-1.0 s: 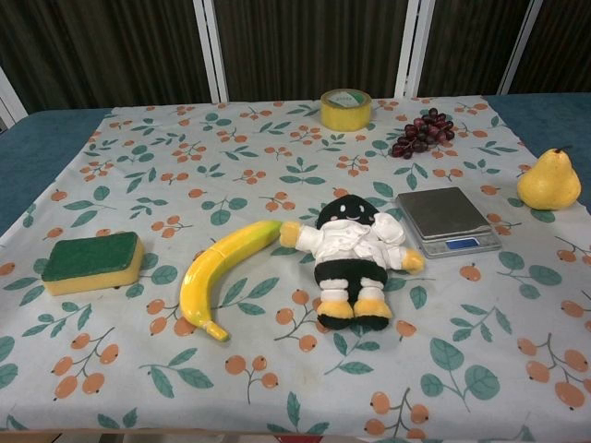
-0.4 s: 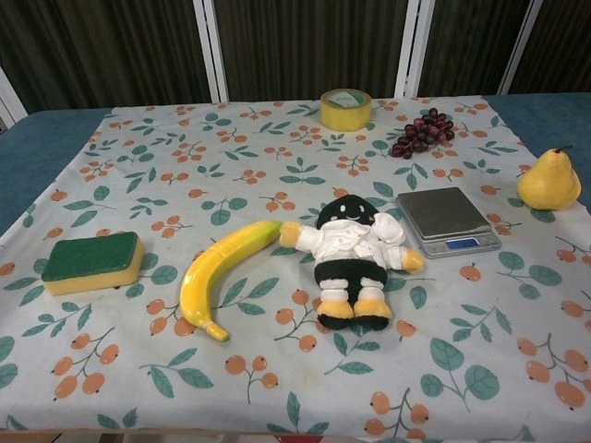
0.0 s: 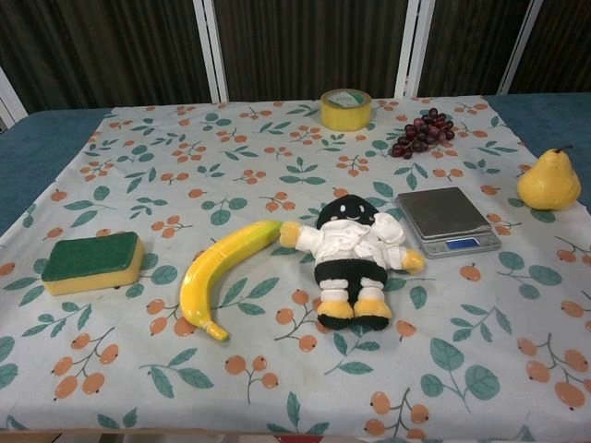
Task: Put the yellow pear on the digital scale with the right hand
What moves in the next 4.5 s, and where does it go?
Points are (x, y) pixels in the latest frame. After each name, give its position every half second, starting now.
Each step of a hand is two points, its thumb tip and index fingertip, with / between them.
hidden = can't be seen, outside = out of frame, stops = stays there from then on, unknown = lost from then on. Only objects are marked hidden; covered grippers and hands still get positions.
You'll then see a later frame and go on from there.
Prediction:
yellow pear: (549, 183) (549, 183) (550, 185) (519, 169) (472, 167) (463, 179) (452, 182) (444, 186) stops
robot hand: outside (559, 194)/(549, 138) (544, 204)/(543, 158) (512, 189)/(512, 145) (467, 190)/(460, 144) (458, 201)/(452, 155) (451, 203)/(440, 162) (499, 183)/(484, 99) (552, 155)/(542, 61) outside

